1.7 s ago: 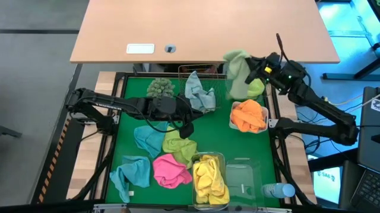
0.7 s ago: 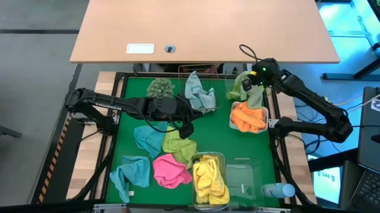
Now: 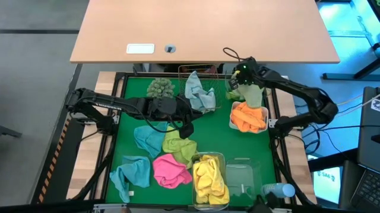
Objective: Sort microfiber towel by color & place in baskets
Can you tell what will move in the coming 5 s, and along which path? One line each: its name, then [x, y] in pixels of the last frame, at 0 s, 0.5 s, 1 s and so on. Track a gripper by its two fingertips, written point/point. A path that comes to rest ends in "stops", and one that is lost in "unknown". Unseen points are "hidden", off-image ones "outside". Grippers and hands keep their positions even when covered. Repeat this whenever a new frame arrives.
pale green towel: [248, 92] [247, 91] [246, 90] [245, 89] [246, 89] [245, 87] stops
robot's left gripper: [203, 114]/[203, 115] [203, 114]/[203, 115] [203, 114]/[203, 115] [201, 116]/[201, 117] [201, 118]/[201, 119] [201, 119]/[201, 120] [201, 119]/[201, 120] [201, 119]/[201, 120] [197, 126]/[197, 127] [189, 130]/[189, 131] [177, 131]/[178, 135]
robot's right gripper: [238, 76]/[238, 76] [234, 79]/[235, 79] [236, 81]/[241, 77] [244, 94]/[250, 91] [245, 101]/[251, 97] [249, 101]/[252, 98] [251, 91]/[251, 90] [254, 82]/[254, 82] [254, 82]/[255, 82] [252, 86]/[258, 83] [256, 74]/[262, 71]

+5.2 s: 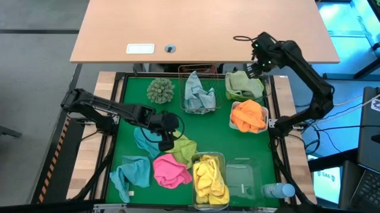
lime green towel: [180, 146] [180, 146] [180, 146] [181, 146] [185, 144] [193, 137] [197, 132] [197, 132] [199, 131] [214, 111] [235, 87]
robot's left gripper: [176, 132]/[177, 138] [176, 135]/[177, 142] [173, 136]/[175, 143] [173, 140]/[174, 146] [180, 143]/[180, 144] [190, 133]/[190, 133] [193, 129]/[193, 129] [197, 126]/[197, 127] [197, 125]/[198, 127] [195, 123]/[197, 130] [195, 123]/[197, 131]
robot's right gripper: [256, 71]/[262, 68] [238, 84]/[242, 79] [222, 102]/[224, 95] [214, 117]/[215, 110] [211, 121]/[212, 113] [206, 126]/[207, 119] [202, 132]/[202, 125] [200, 133]/[199, 126] [200, 130]/[200, 129] [217, 111]/[217, 110] [244, 71]/[244, 71]

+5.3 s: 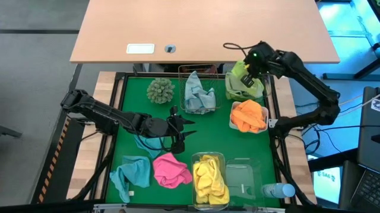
robot's left gripper: [195, 123]/[197, 131] [195, 123]/[197, 130] [195, 123]/[197, 130] [195, 123]/[197, 130] [190, 123]/[191, 131] [172, 124]/[173, 131] [160, 126]/[163, 131] [161, 130]/[164, 135] [157, 125]/[161, 130] [157, 130]/[160, 135] [166, 135]/[166, 135]
robot's right gripper: [250, 70]/[250, 69] [246, 77]/[246, 77] [241, 87]/[241, 87] [241, 89]/[242, 88] [240, 91]/[245, 88] [245, 86]/[251, 82] [246, 83]/[253, 79] [235, 91]/[239, 86] [228, 107]/[231, 100] [223, 121]/[224, 112] [217, 137]/[218, 127]

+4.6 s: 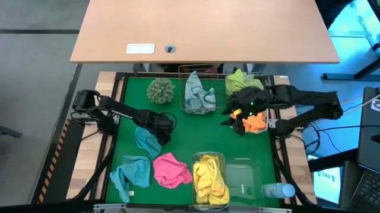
turquoise towel: [150, 138] [156, 140] [174, 122] [192, 104] [197, 96] [198, 90] [200, 88] stops
robot's left gripper: [158, 131]/[160, 134] [168, 136]/[168, 136] [178, 131]/[179, 131] [194, 108]/[194, 108] [202, 76]/[202, 76] [205, 80]/[205, 81] [203, 81]/[206, 84] [196, 94]/[199, 100] [186, 134]/[186, 141] [174, 157]/[173, 165] [172, 169]/[171, 176]
robot's right gripper: [221, 124]/[222, 115] [216, 140]/[216, 130] [215, 145]/[214, 136] stops

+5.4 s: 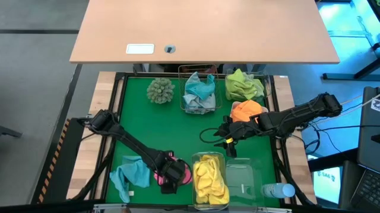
pink towel: [172, 171] [173, 170] [175, 168] [180, 159] [188, 142] [196, 142] [204, 143] [208, 145] [222, 162] [238, 178] [246, 186]
robot's left gripper: [173, 171]/[173, 179] [173, 170]/[173, 177] [176, 173]/[176, 173] [178, 163]/[178, 163] [188, 144]/[188, 144] [204, 141]/[204, 141] [207, 142]/[207, 142] [207, 143]/[207, 147] [196, 148]/[196, 155] [177, 151]/[177, 158] [171, 163]/[171, 170]
robot's right gripper: [214, 145]/[214, 136] [214, 145]/[214, 136] [214, 145]/[214, 136] [210, 145]/[210, 135] [206, 144]/[204, 134] [205, 144]/[204, 134] [204, 144]/[204, 137] [208, 143]/[208, 142] [225, 158]/[225, 158] [246, 179]/[245, 179] [252, 188]/[251, 186]

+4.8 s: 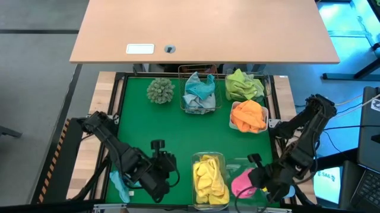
pink towel: [245, 183] [248, 189] [249, 187] [249, 191] stops
turquoise towel with white tag: [130, 176] [130, 176] [130, 176] [130, 176] [130, 176] [130, 176] [130, 176] [131, 176] [151, 170] [176, 162] [201, 154]
robot's left gripper: [172, 160]/[173, 167] [170, 165]/[170, 172] [169, 163]/[169, 171] [157, 162]/[160, 171] [149, 172]/[153, 180] [146, 169]/[151, 175] [146, 171]/[148, 174] [156, 174]/[156, 174] [177, 158]/[177, 159] [199, 149]/[199, 149] [207, 145]/[207, 145]
robot's right gripper: [249, 184]/[249, 183] [253, 189]/[252, 187] [254, 192]/[250, 183] [254, 192]/[250, 183] [254, 193]/[250, 183] [254, 192]/[250, 183] [250, 190]/[247, 180] [239, 178]/[236, 168] [221, 168]/[220, 158] [208, 156]/[206, 146] [205, 157]/[202, 146]

